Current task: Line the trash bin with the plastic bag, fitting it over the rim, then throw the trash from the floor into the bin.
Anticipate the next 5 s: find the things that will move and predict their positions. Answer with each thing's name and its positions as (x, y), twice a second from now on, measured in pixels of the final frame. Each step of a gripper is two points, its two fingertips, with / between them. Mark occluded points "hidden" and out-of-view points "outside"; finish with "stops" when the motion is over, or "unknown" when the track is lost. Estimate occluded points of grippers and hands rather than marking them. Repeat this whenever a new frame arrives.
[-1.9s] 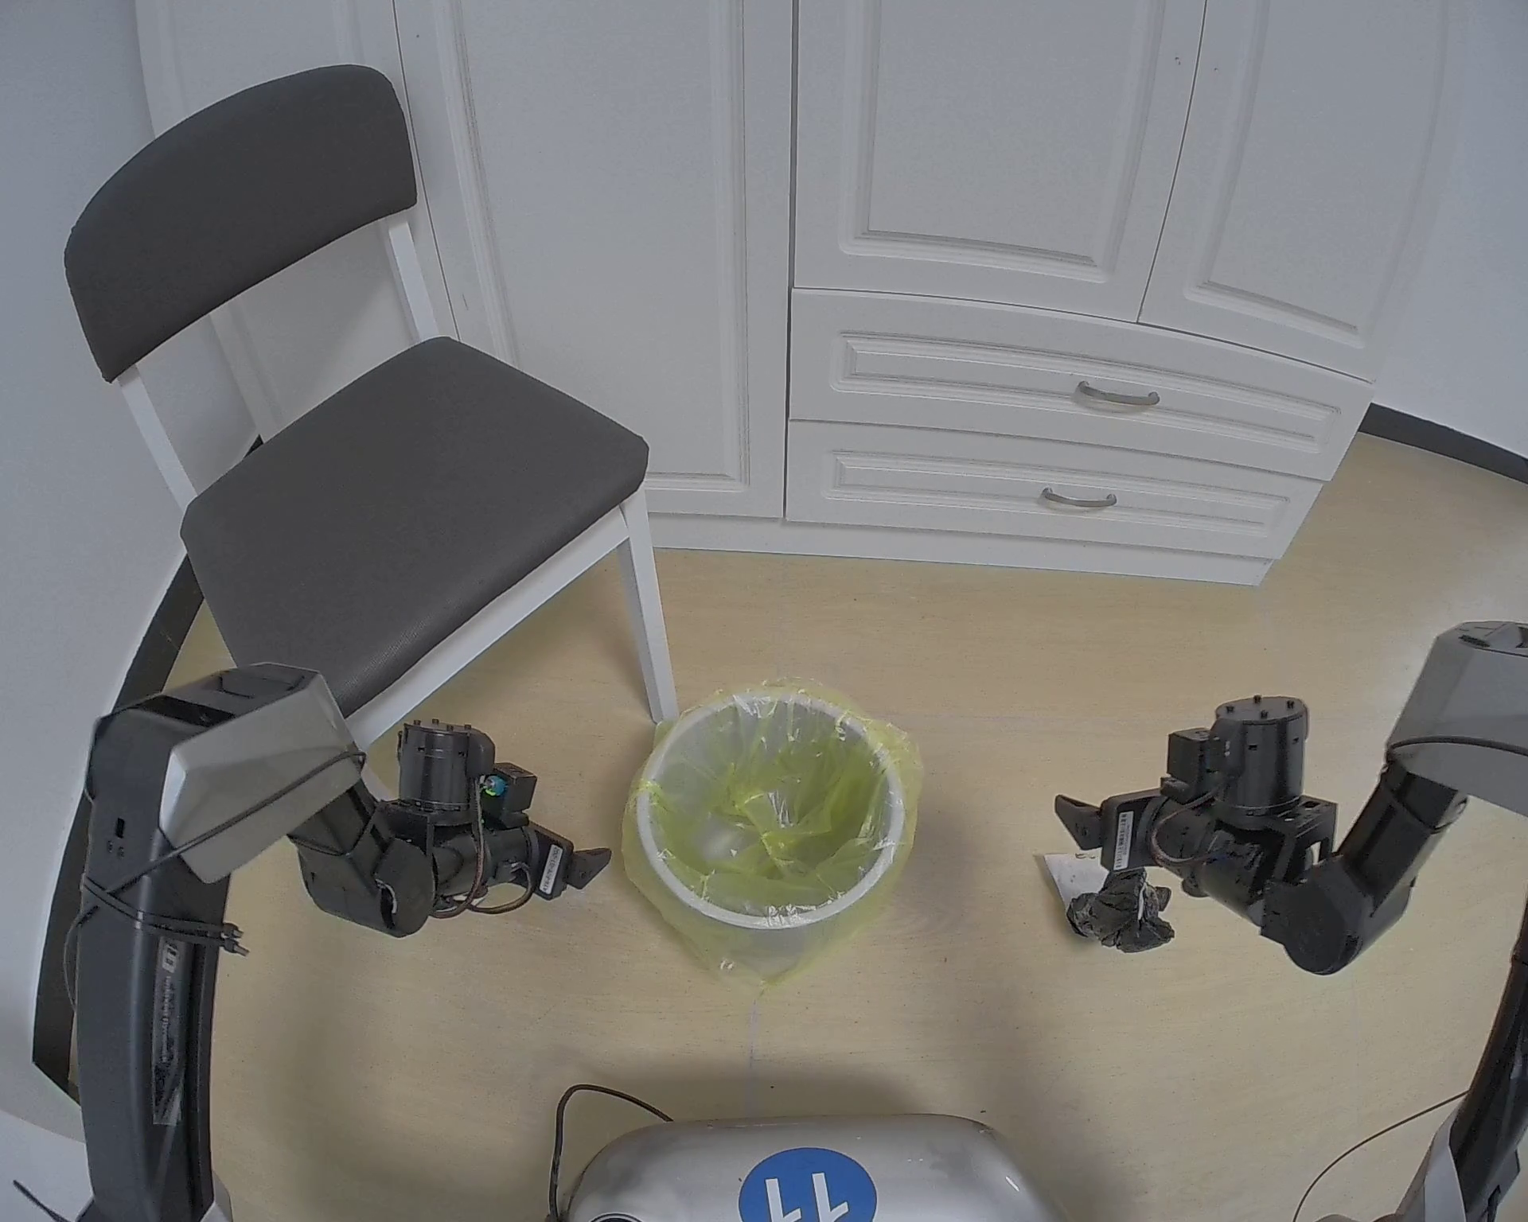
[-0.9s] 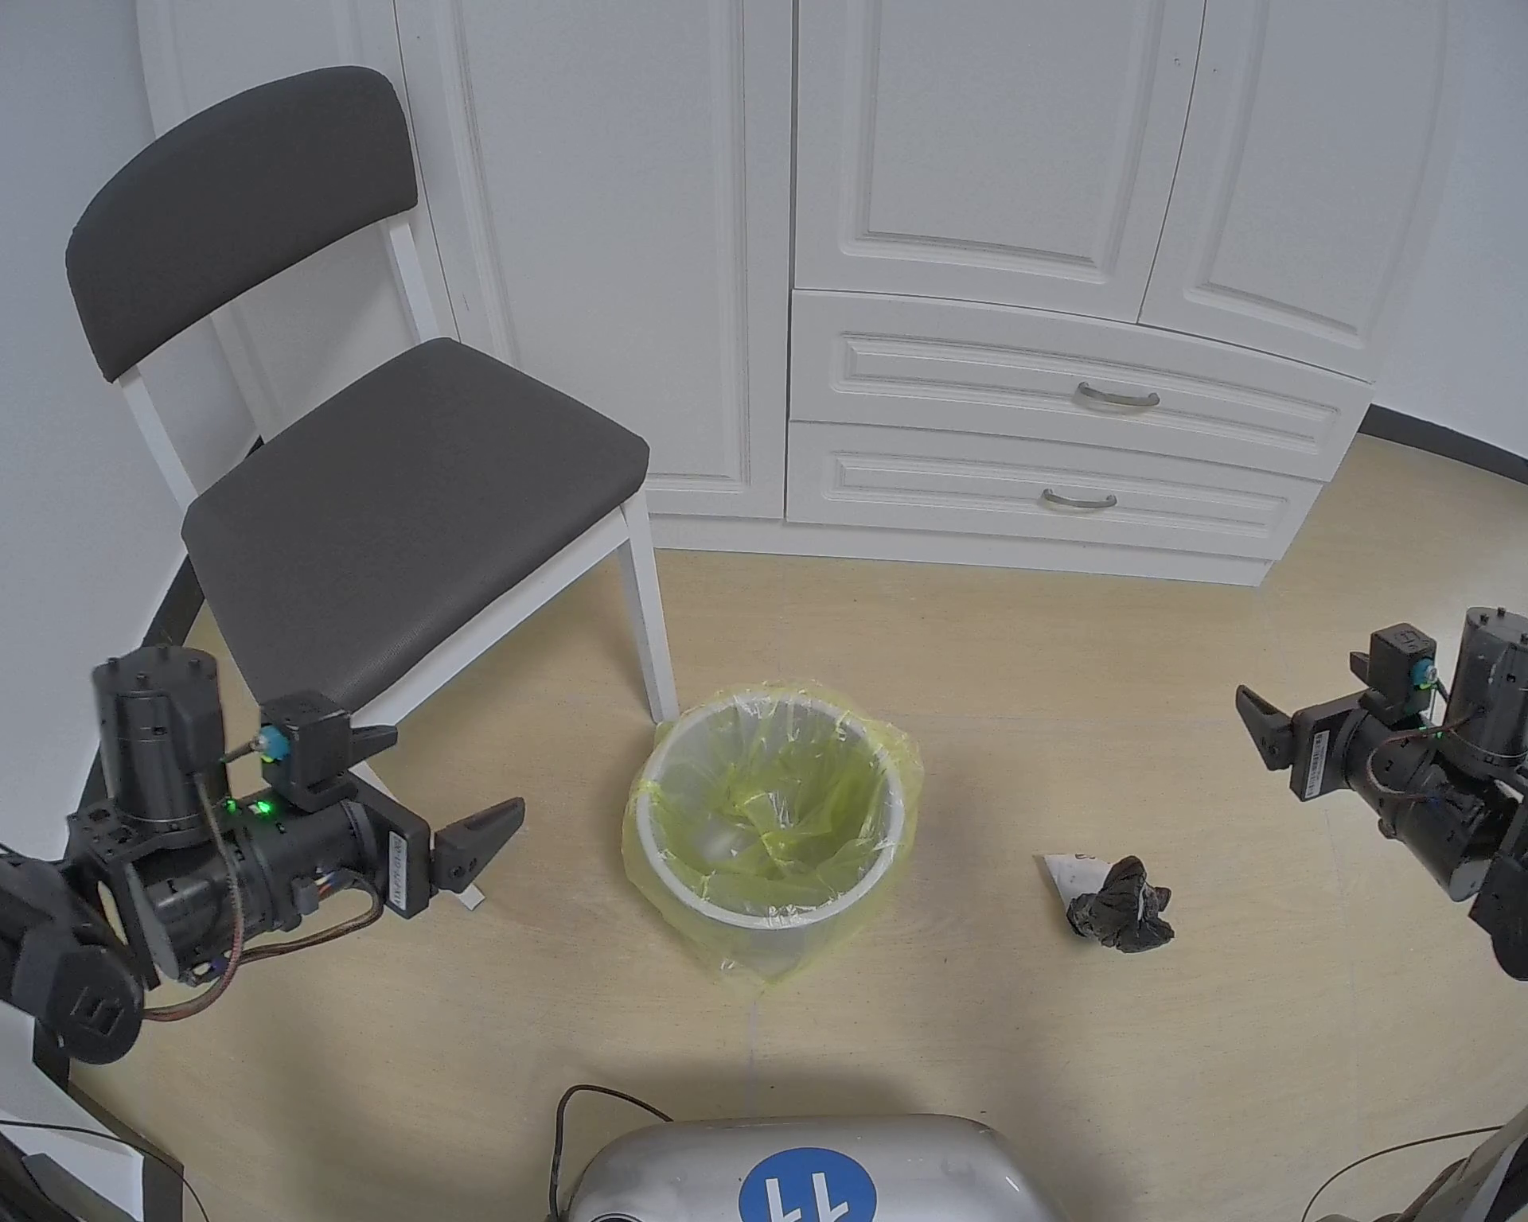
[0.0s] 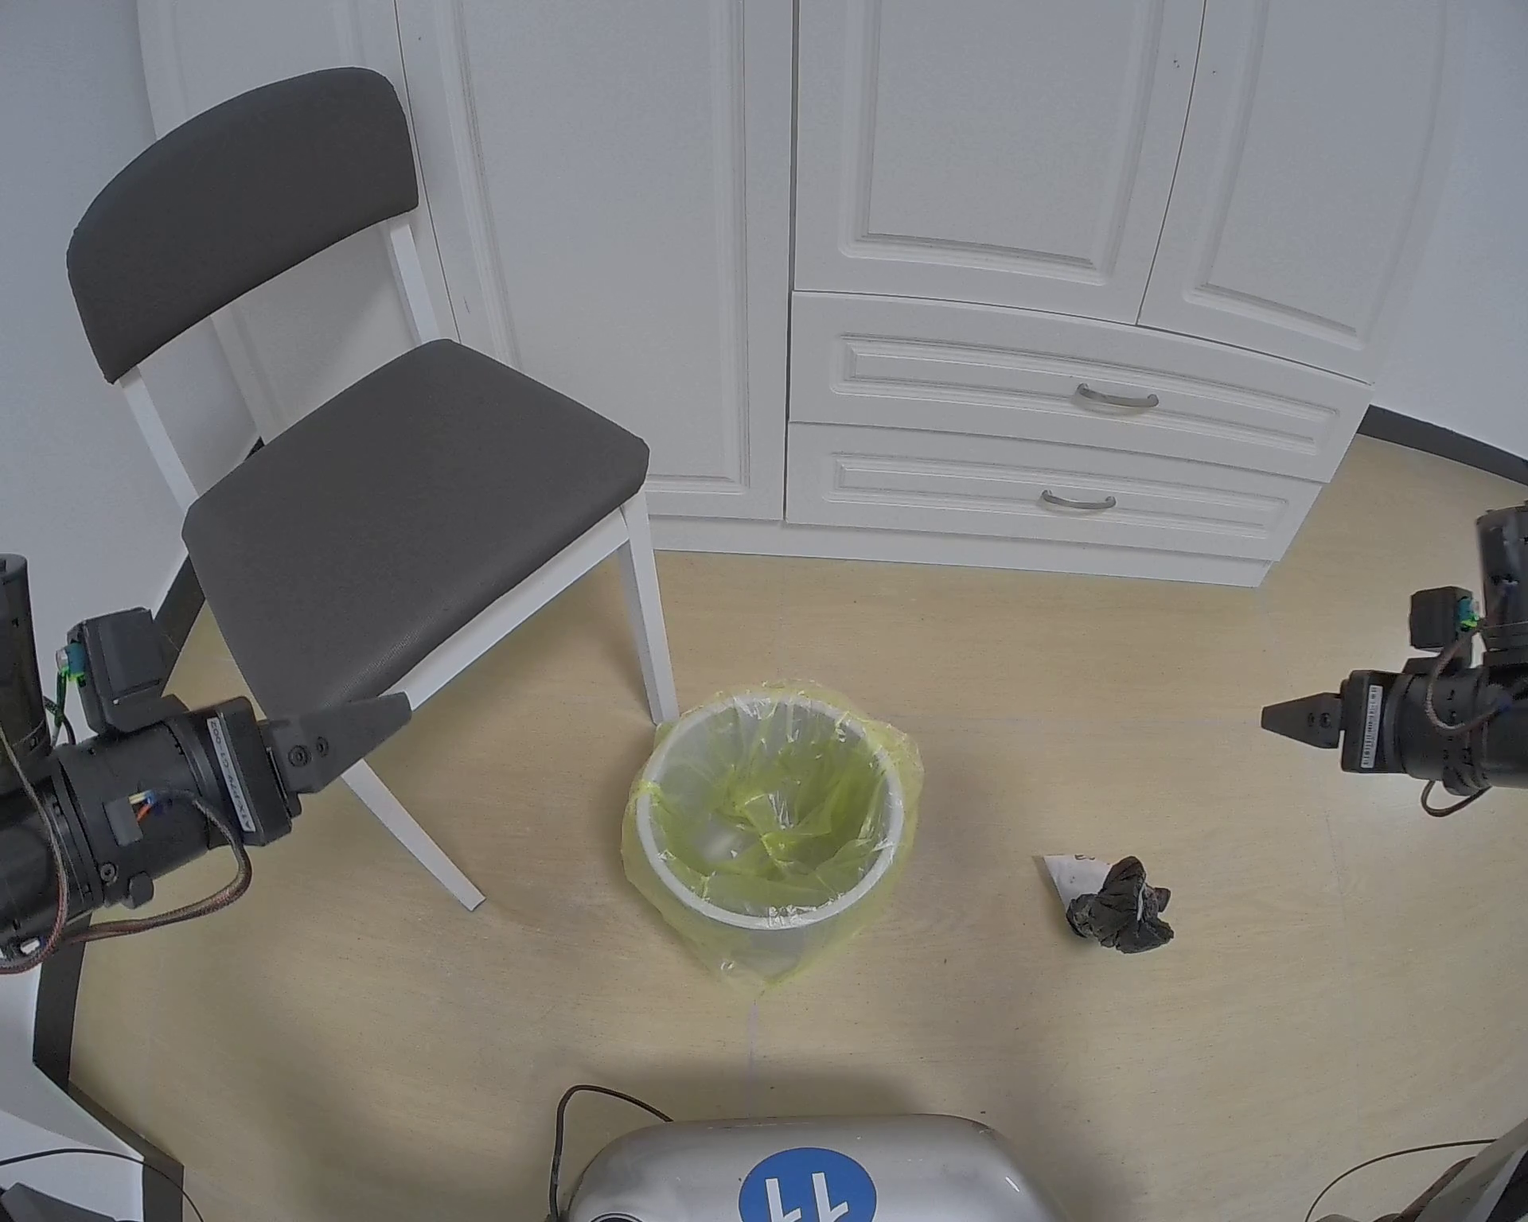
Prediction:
crumpled black and white plastic trash: (1110, 900) (1110, 900) (1110, 900) (1110, 900) (1110, 900) (1110, 900) (1108, 902) (1105, 905) (1104, 892) (1102, 862) (1098, 798)
robot's left gripper: (288, 726)/(400, 705) (251, 704)/(358, 680) (234, 695)/(341, 676) (229, 700)/(337, 684) (255, 711)/(365, 701) (259, 718)/(370, 717) (260, 722)/(371, 720) (256, 723)/(367, 723) (248, 710)/(360, 717) (239, 703)/(352, 715) (237, 701)/(350, 714)
robot's right gripper: (1269, 718)/(1362, 723) (1176, 798)/(1264, 805) (1119, 856)/(1200, 862) (1100, 834)/(1178, 841) (1093, 888)/(1168, 884) (1087, 905)/(1162, 899) (1101, 905)/(1149, 902) (1123, 904)/(1128, 903) (1130, 900)/(1135, 900) (1127, 858)/(1132, 859) (1109, 791)/(1113, 793)

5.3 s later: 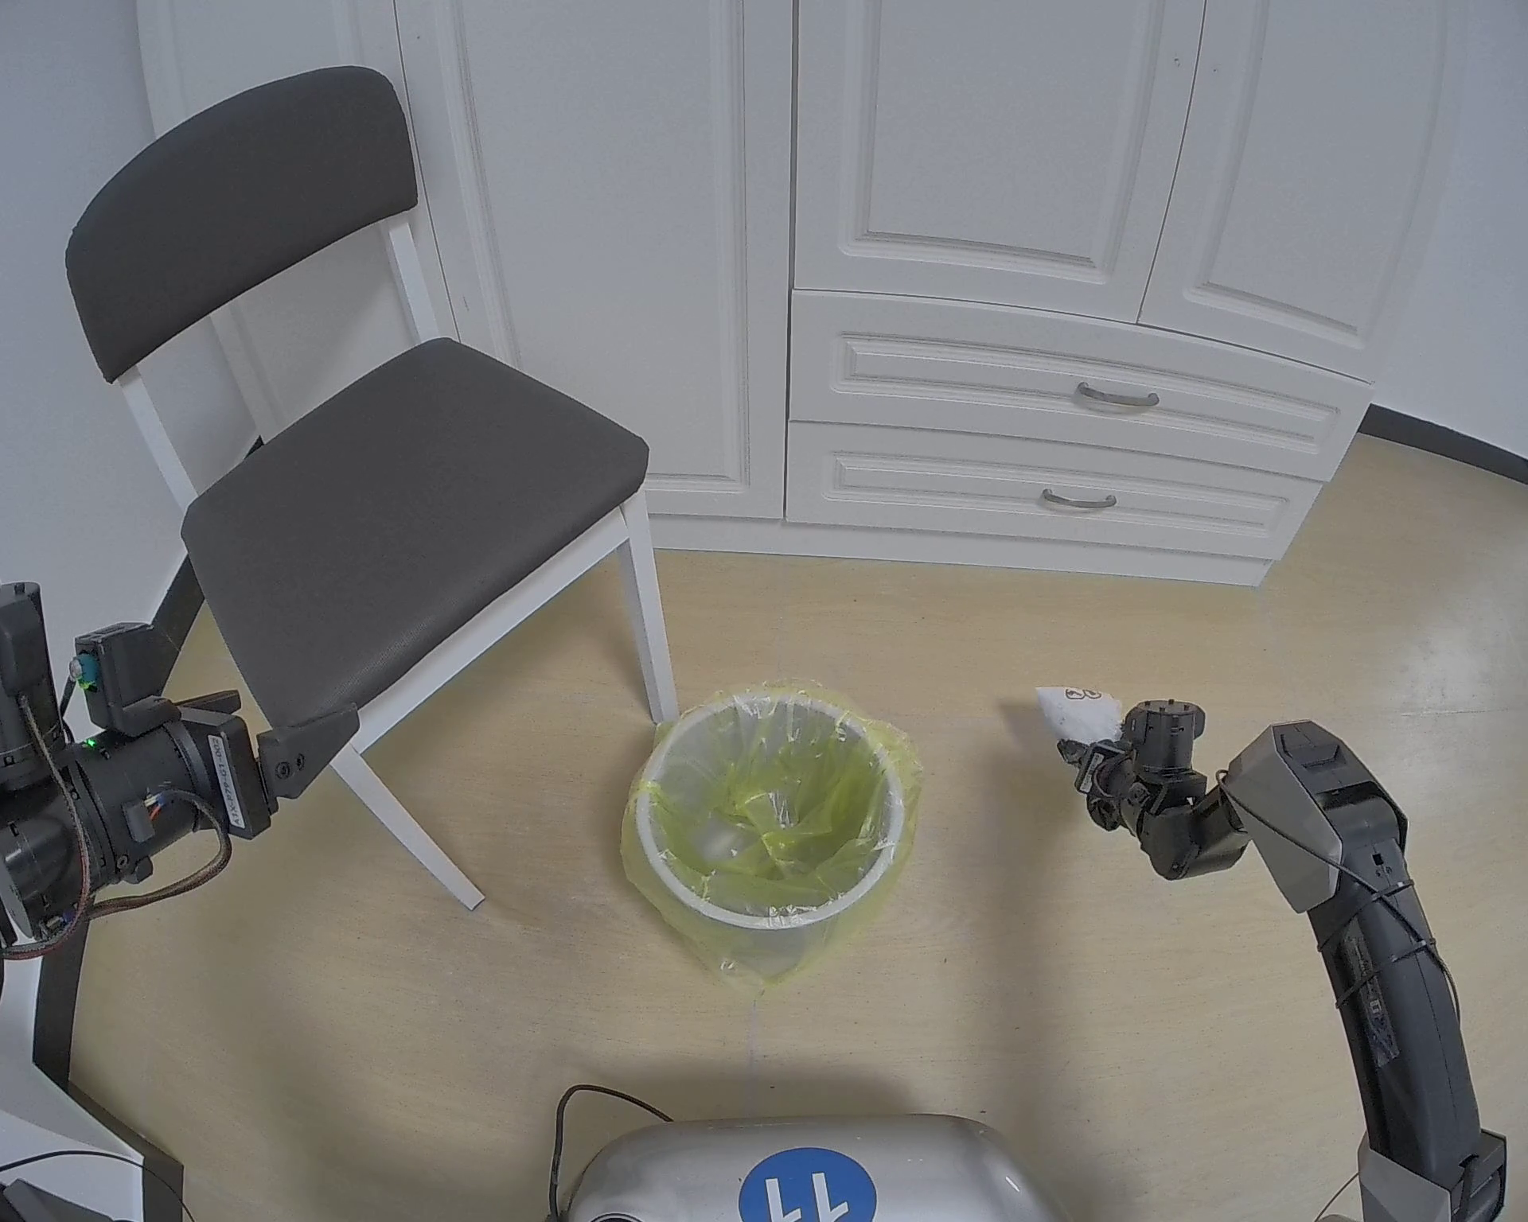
crumpled black and white plastic trash: (1096, 747) (1113, 675) (1091, 508) (1000, 512) (882, 649) (828, 742) (815, 778) (801, 807) (781, 831) (781, 843) (800, 850)
robot's left gripper: (236, 700)/(349, 713) (215, 677)/(328, 689) (185, 647)/(295, 657) (172, 629)/(282, 640) (129, 593)/(236, 611) (128, 611)/(237, 638) (159, 638)/(273, 667) (178, 655)/(292, 685) stops
robot's right gripper: (1108, 758)/(1112, 760) (1129, 687)/(1133, 689) (1113, 536)/(1118, 538) (1042, 527)/(1048, 528) (921, 696)/(928, 694) (886, 742)/(893, 739) (866, 804)/(873, 801) (841, 806)/(848, 805) (812, 824)/(820, 824) (810, 835)/(817, 835) (831, 842)/(837, 842)

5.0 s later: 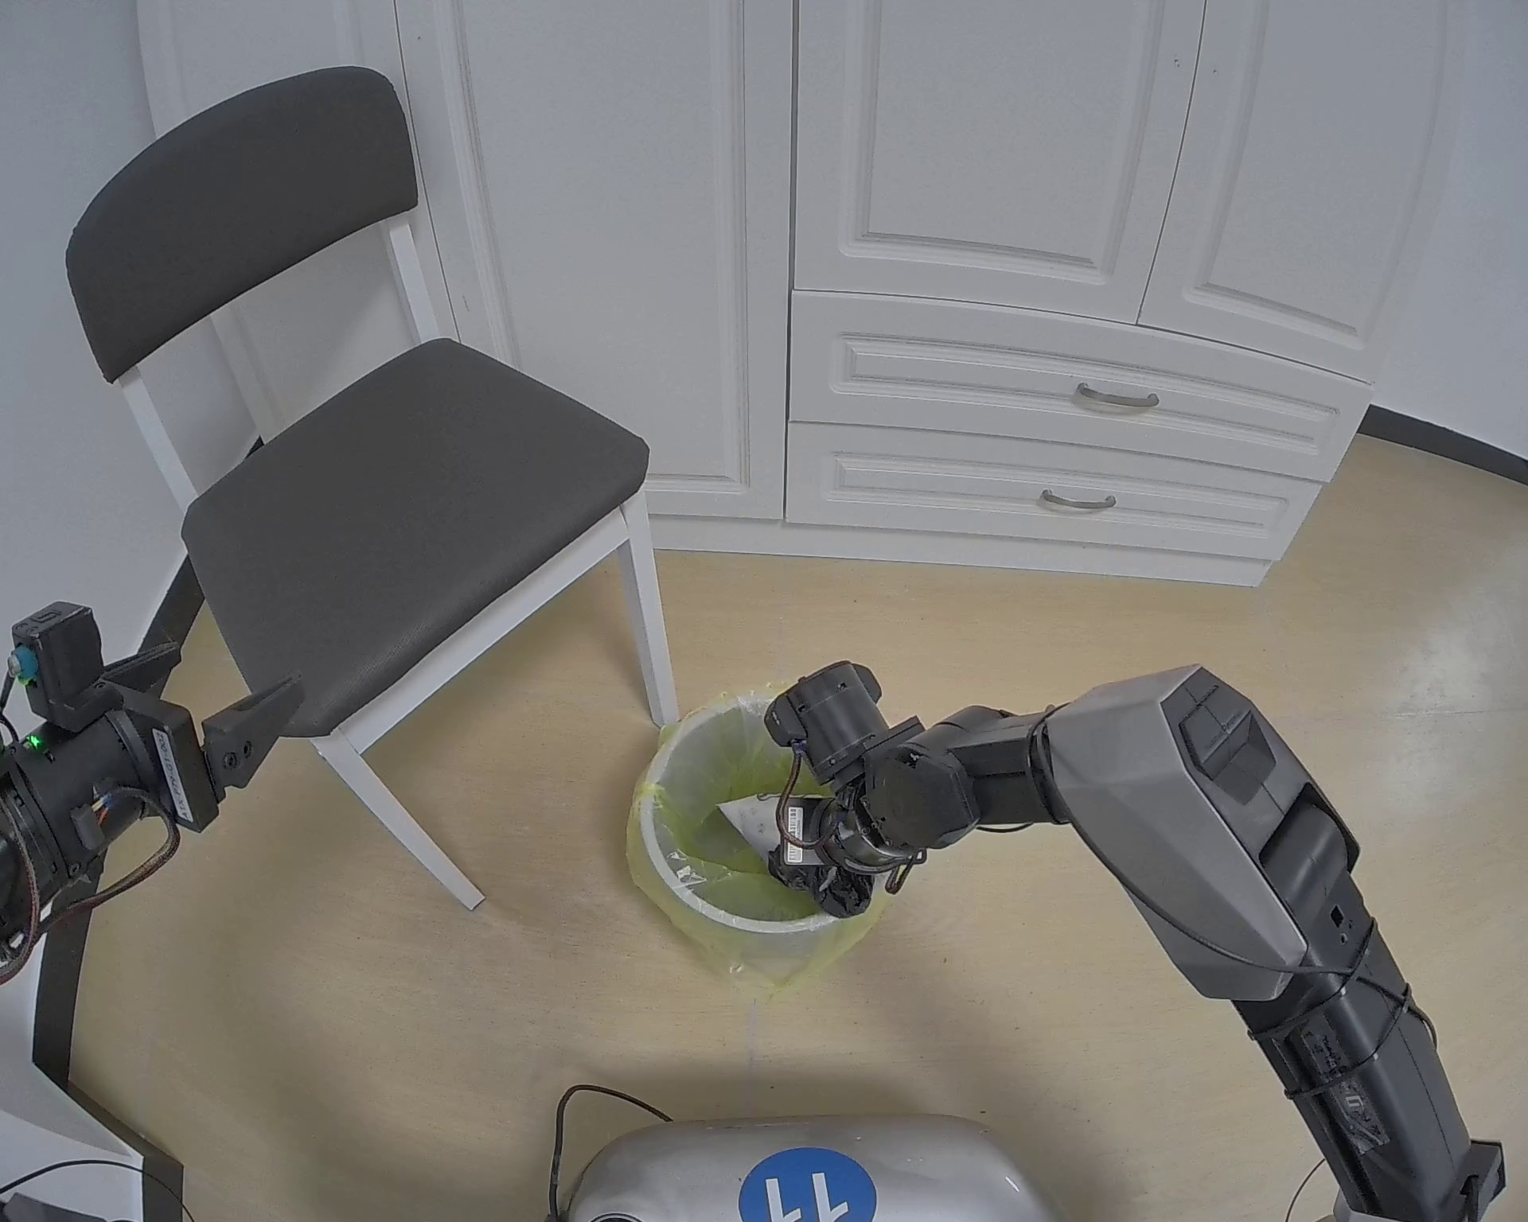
crumpled black and white plastic trash: (800, 850) (790, 809) (789, 812) (804, 854) (794, 845) (786, 835) (792, 846) (796, 855) stops
robot's left gripper: (176, 654)/(294, 681) (177, 654)/(295, 681) (176, 654)/(294, 680) (176, 654)/(294, 681) (176, 656)/(295, 683) (177, 657)/(295, 685) (177, 658)/(296, 686) (177, 656)/(295, 684) (177, 656)/(295, 683) (178, 659)/(297, 687) (200, 673)/(320, 706)
robot's right gripper: (831, 842)/(837, 842) (812, 794)/(818, 795) (817, 815)/(823, 816) (840, 887)/(846, 887) (813, 848)/(820, 848) (819, 830)/(825, 831) (823, 837)/(829, 837) (770, 834)/(873, 841) (768, 794)/(875, 805) (853, 706)/(966, 728) (956, 619)/(1047, 666)

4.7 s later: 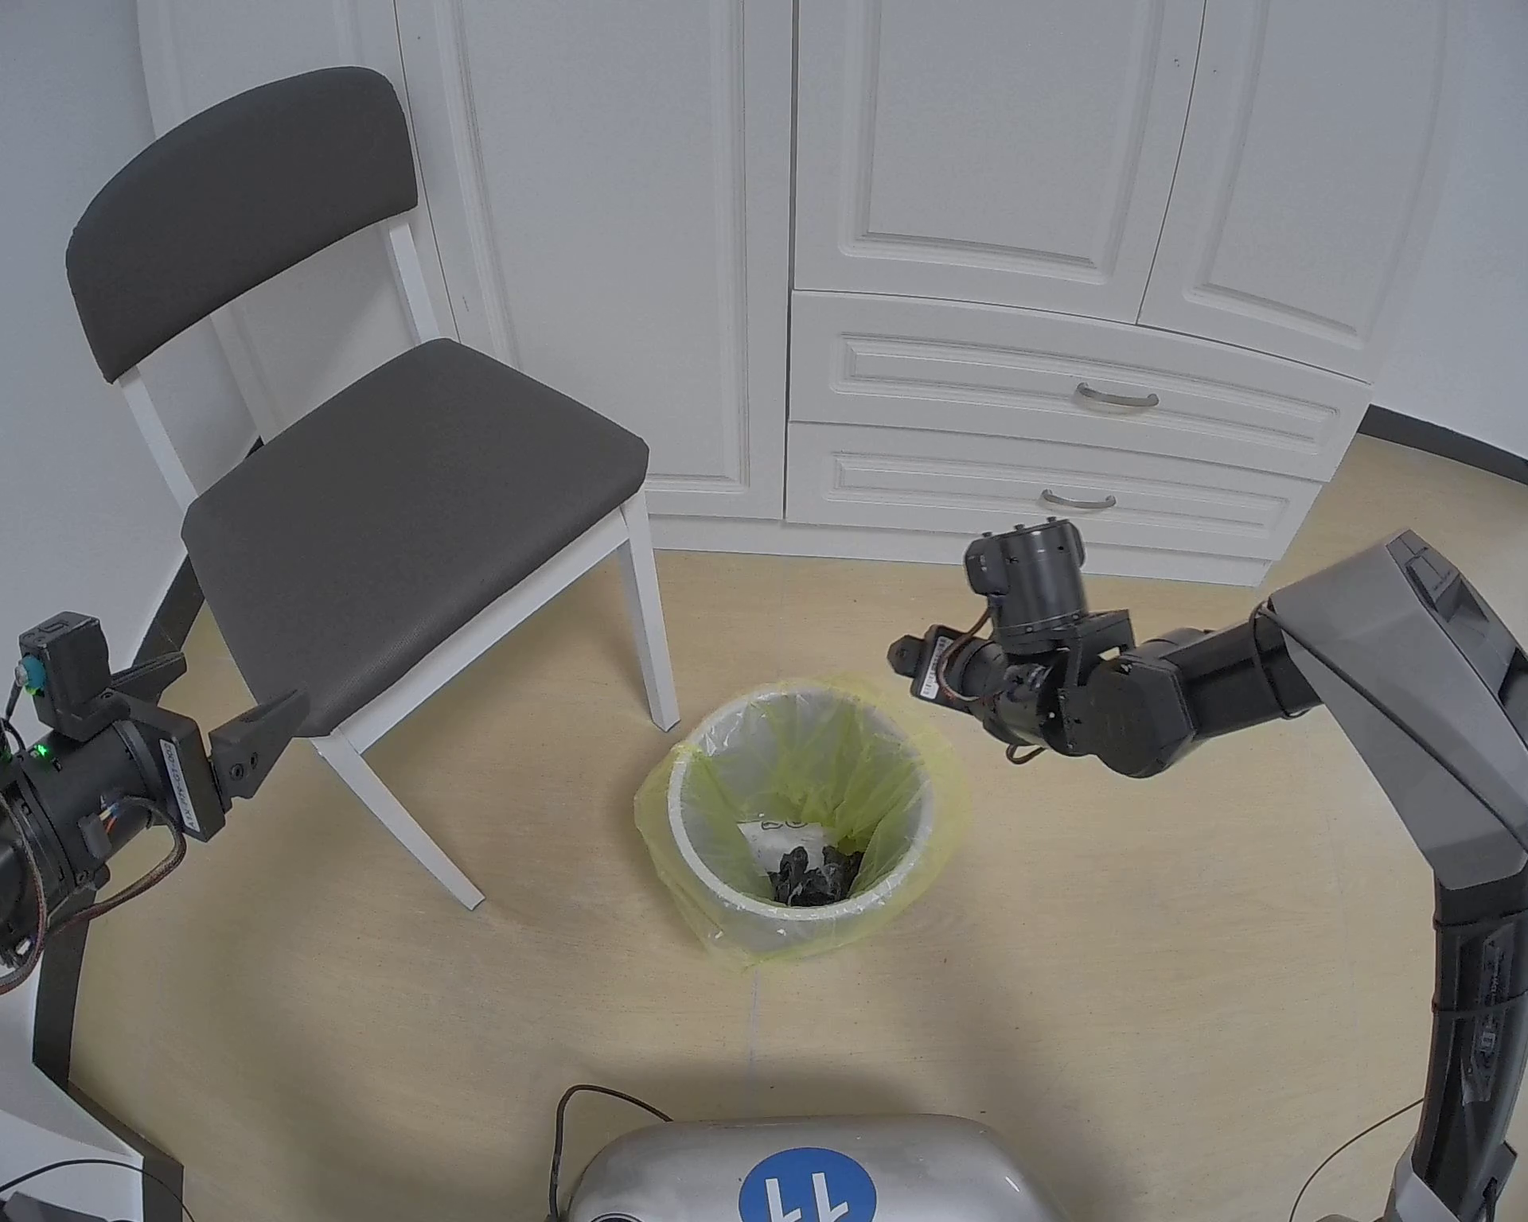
robot's left gripper: (182, 663)/(300, 692) (211, 678)/(333, 716) (204, 665)/(325, 702) (203, 668)/(324, 706) (209, 690)/(331, 732) (168, 708)/(287, 756) (63, 702)/(169, 753) outside/(29, 800) outside outside/(53, 993) (39, 1006)/(132, 1042)
robot's right gripper: (901, 655)/(1006, 689) (967, 658)/(1051, 703) (958, 763)/(1037, 799) (957, 799)/(1039, 831) (1049, 795)/(1140, 814) (1186, 715)/(1282, 735) (1370, 686)/(1454, 672) outside outside outside (1519, 947)/outside

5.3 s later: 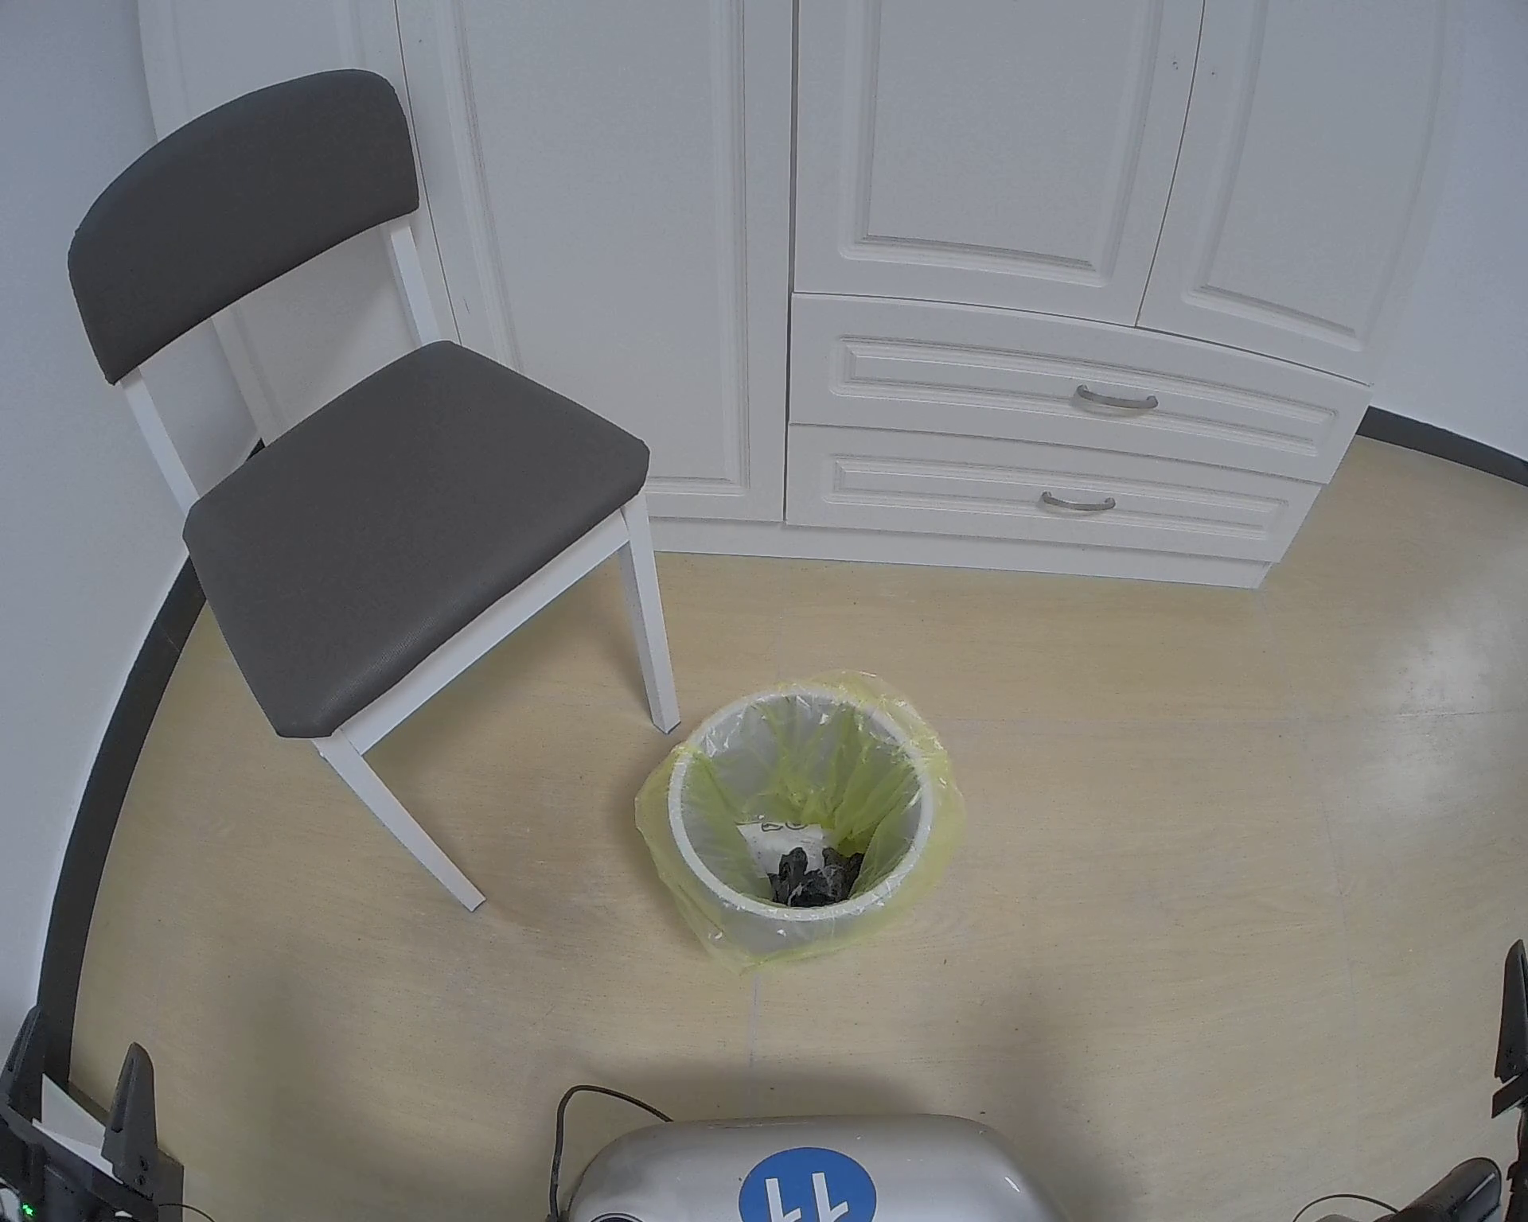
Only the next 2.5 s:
robot's left gripper: (44, 1014)/(138, 1048) (70, 1026)/(180, 1083) stops
robot's right gripper: (1517, 946)/outside (1478, 986)/outside (1429, 1035)/(1513, 967) (1431, 1031)/(1514, 974) (1425, 1038)/(1505, 985) (1425, 1038)/(1505, 984)

